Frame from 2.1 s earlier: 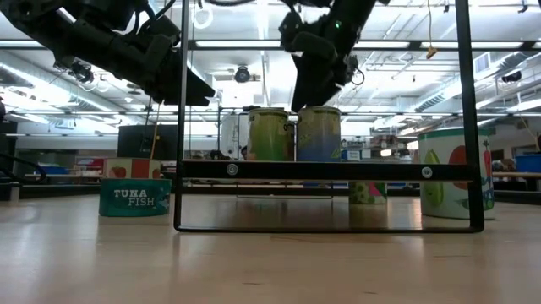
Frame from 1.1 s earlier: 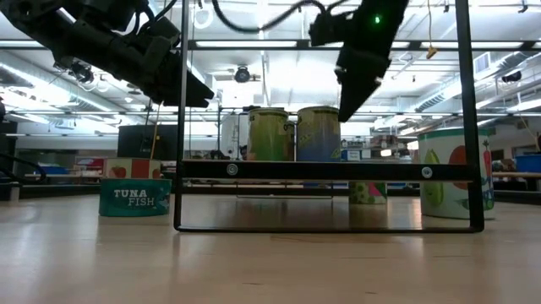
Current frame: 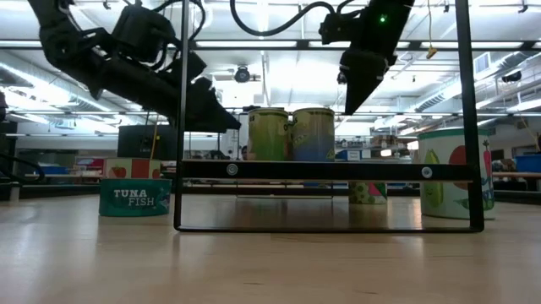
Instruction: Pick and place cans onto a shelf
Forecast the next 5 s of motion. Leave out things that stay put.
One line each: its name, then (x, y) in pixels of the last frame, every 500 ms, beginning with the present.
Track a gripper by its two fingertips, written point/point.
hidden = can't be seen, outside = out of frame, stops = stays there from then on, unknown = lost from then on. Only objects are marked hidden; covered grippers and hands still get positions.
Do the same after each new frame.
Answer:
diced tomatoes can: (133, 182) (133, 182) (133, 182) (133, 182) (133, 182) (133, 182) (135, 182) (140, 178) (155, 163) (170, 148) (214, 124)
robot's left gripper: (227, 129)/(240, 125) (240, 138)/(255, 136) (228, 128)/(238, 128) (223, 126)/(229, 124) (215, 135)/(213, 124) (168, 149)/(152, 133) (127, 162)/(92, 153) (141, 183)/(106, 183) (154, 180)/(123, 181) (159, 171)/(134, 170) (218, 126)/(208, 120)
robot's right gripper: (349, 114)/(359, 102) (356, 116)/(366, 104) (376, 132)/(380, 118) (408, 110)/(406, 109) (424, 112)/(422, 116) (400, 120)/(399, 122) (392, 118)/(390, 120) (389, 116)/(387, 119) stops

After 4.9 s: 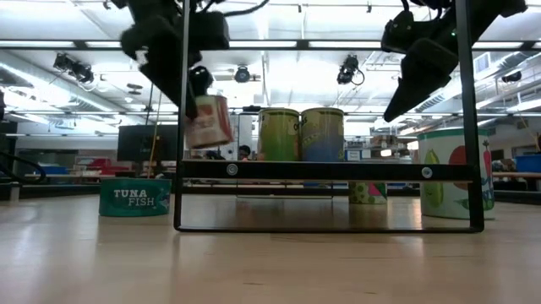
diced tomatoes can: (208, 122) (255, 139) (259, 140) (259, 144) stops
green dotted fruit can: (368, 186) (368, 186) (368, 186) (368, 186) (368, 186) (369, 186) (372, 186) (374, 187) (375, 182) (379, 164) (384, 146)
robot's left gripper: (209, 125)/(196, 119) (255, 143)/(254, 139) (257, 145)/(257, 138) (254, 144)/(250, 136) (255, 129)/(244, 131) (241, 112)/(230, 110) (231, 117)/(220, 114) (231, 117)/(221, 114) (231, 117)/(221, 114) (231, 117)/(221, 114) (228, 120)/(218, 114)
robot's right gripper: (386, 117)/(387, 121) (387, 117)/(387, 121) (385, 116)/(386, 120) (383, 119)/(384, 122) (373, 141)/(376, 141) (362, 163)/(361, 160) (365, 172)/(362, 168) (371, 156)/(369, 157) (374, 180)/(372, 174) (374, 185)/(372, 181) (387, 147)/(380, 152)

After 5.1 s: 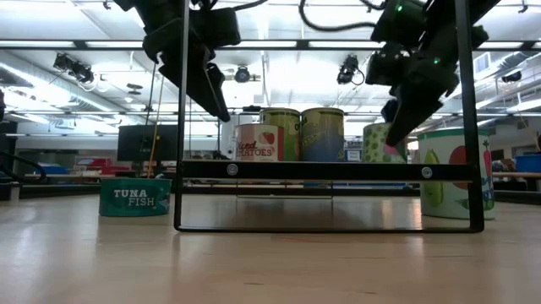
diced tomatoes can: (260, 144) (260, 144) (260, 144) (260, 145) (263, 145) (265, 145) (268, 145) (275, 146) (280, 146) stops
green dotted fruit can: (385, 144) (370, 143) (356, 143) (345, 143) (339, 145) (334, 146) stops
robot's left gripper: (228, 121)/(218, 115) (230, 121)/(222, 112) (230, 137)/(224, 131) (235, 136)/(232, 136) (234, 137)/(231, 137) (246, 128)/(247, 128) (238, 150)/(236, 157) (254, 140)/(256, 147) (223, 132)/(213, 122) (190, 144)/(175, 133) (189, 143)/(174, 133)
robot's right gripper: (389, 144)/(381, 151) (363, 113)/(352, 125) (353, 146)/(340, 150) (359, 128)/(347, 132) (373, 152)/(365, 145) (369, 150)/(364, 142) (382, 147)/(376, 140) (383, 144)/(376, 138) (420, 109)/(397, 118) (491, 102)/(452, 114) (508, 167)/(479, 170)

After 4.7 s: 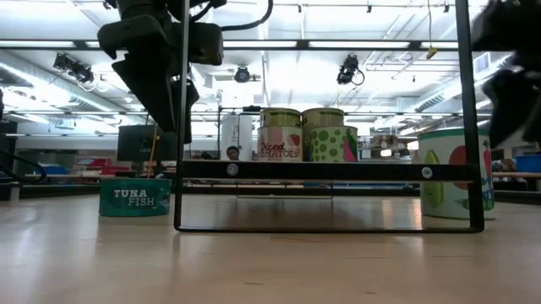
large white vegetable can: (456, 173) (456, 173) (445, 174) (404, 104) (379, 115) (359, 118) (365, 91) (370, 77) (370, 110) (365, 120) (360, 122)
black metal shelf rack: (328, 118) (328, 118) (328, 118) (324, 118) (306, 118) (292, 118) stops
robot's left gripper: (188, 143)/(172, 132) (190, 143)/(174, 132) (190, 143)/(175, 132) (189, 142)/(174, 129) (192, 137)/(174, 125) (195, 136)/(178, 125) (194, 136)/(177, 125) (193, 136)/(175, 125) (196, 136)/(179, 124) (200, 134)/(184, 121) (200, 134)/(184, 122)
robot's right gripper: (526, 143)/(490, 147) (478, 161)/(453, 166) (443, 158)/(426, 162) (409, 86)/(393, 99) (375, 83)/(363, 98) (361, 105)/(353, 115) (361, 65)/(351, 86) (387, 57)/(349, 77) (388, 90)/(349, 106) (376, 93)/(339, 107) (365, 88)/(332, 99)

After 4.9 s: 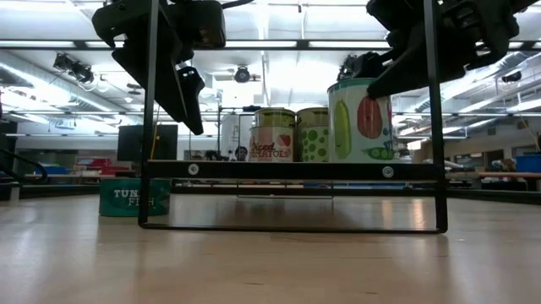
large white vegetable can: (360, 122) (360, 123) (359, 124) (353, 125) (339, 124) (333, 124) stops
teal tuna fish can: (135, 197) (135, 197) (135, 197) (135, 197) (135, 197) (135, 197) (135, 197) (138, 197) (140, 197) (151, 182) (176, 146)
robot's left gripper: (200, 134)/(184, 121) (200, 134)/(183, 122) (199, 134)/(183, 122) (201, 134)/(185, 121) (202, 134)/(187, 121) (145, 154)/(109, 142) (137, 174)/(96, 176) (121, 199)/(73, 208) (145, 198)/(109, 204) (154, 201)/(131, 210) (167, 158)/(155, 154)
robot's right gripper: (368, 93)/(335, 103) (364, 79)/(333, 88) (377, 48)/(344, 65) (398, 108)/(377, 110) (370, 115)/(353, 118) (377, 96)/(361, 100) (383, 98)/(365, 103) (386, 96)/(368, 102) (382, 93)/(365, 100) stops

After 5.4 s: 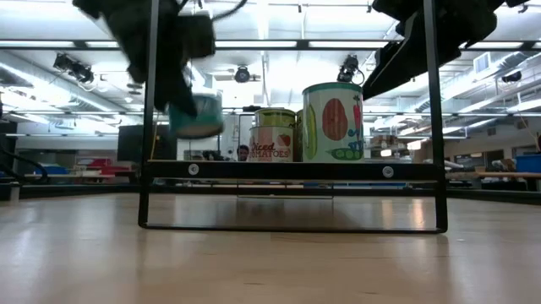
large white vegetable can: (333, 124) (327, 124) (332, 124) (342, 124) stops
teal tuna fish can: (195, 117) (212, 85) (214, 96) (209, 127) (218, 133) (226, 118) (224, 129) (225, 139) (225, 147) stops
black metal shelf rack: (292, 118) (292, 118) (304, 118) (323, 118) stops
robot's left gripper: (196, 136)/(193, 118) (215, 103)/(210, 79) (227, 133)/(217, 108) (223, 147)/(201, 135) (225, 148)/(197, 148) (236, 123)/(215, 119) (234, 135)/(217, 126) (237, 153)/(210, 141) (251, 144)/(227, 134) (269, 112)/(251, 96) (264, 119)/(248, 103)
robot's right gripper: (373, 89)/(358, 99) (369, 106)/(354, 111) (372, 75)/(359, 86) (388, 84)/(370, 92) (393, 72)/(377, 88) (376, 71)/(362, 88) (361, 82)/(352, 99) (360, 79)/(351, 97) (361, 69)/(350, 91) (345, 70)/(336, 88) (319, 88)/(313, 97)

